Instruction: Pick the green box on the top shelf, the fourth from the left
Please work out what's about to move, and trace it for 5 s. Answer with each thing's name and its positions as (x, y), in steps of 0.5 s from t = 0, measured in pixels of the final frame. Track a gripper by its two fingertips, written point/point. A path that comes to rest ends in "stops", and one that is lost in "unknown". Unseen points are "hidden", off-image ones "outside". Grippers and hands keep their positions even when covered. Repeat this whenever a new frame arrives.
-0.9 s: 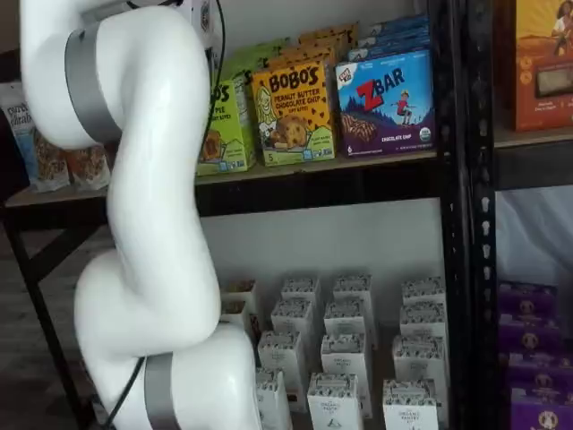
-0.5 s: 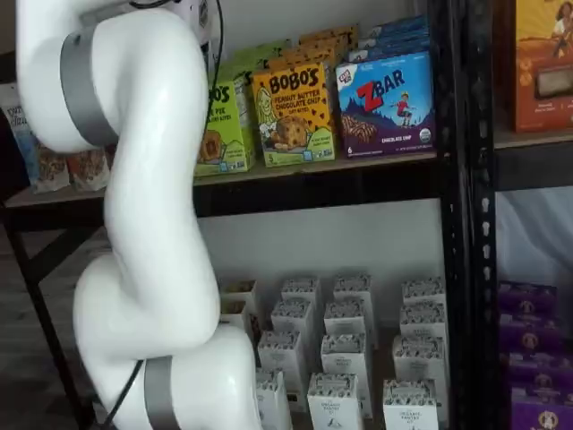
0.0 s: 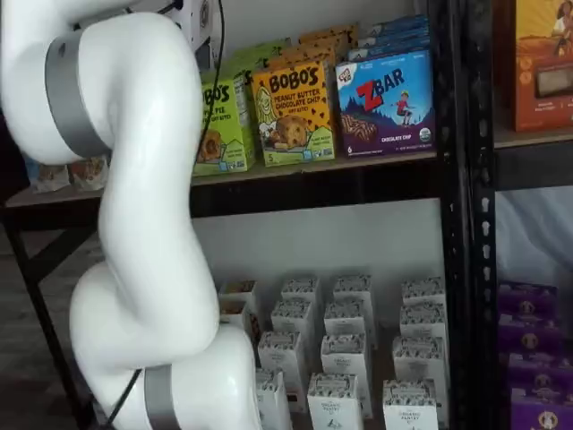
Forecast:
white gripper with black fingers: (190, 99)/(203, 90) (198, 99)/(213, 89) (206, 100)/(222, 89) (211, 103)/(227, 92) (211, 106)/(227, 95) (211, 110)/(227, 99) (211, 112)/(227, 101) (213, 111)/(226, 103) (214, 111)/(223, 105) stops

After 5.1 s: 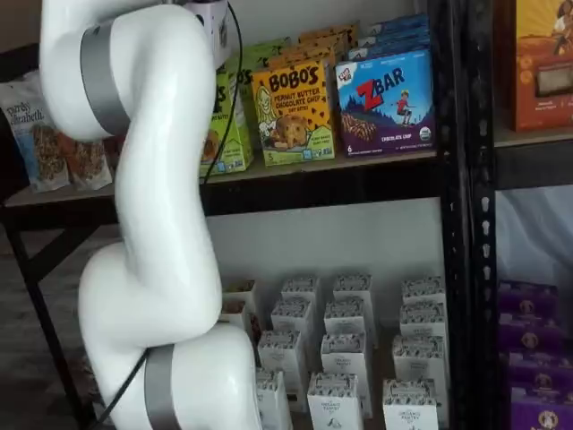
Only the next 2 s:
green Bobo's apple pie box: (215, 126) (206, 123) (198, 120) (197, 122) (202, 127)
white gripper with black fingers: (211, 110)/(219, 106) (203, 107)/(212, 102) (195, 104)/(204, 100) (194, 108)/(203, 102) (200, 114)/(208, 108)

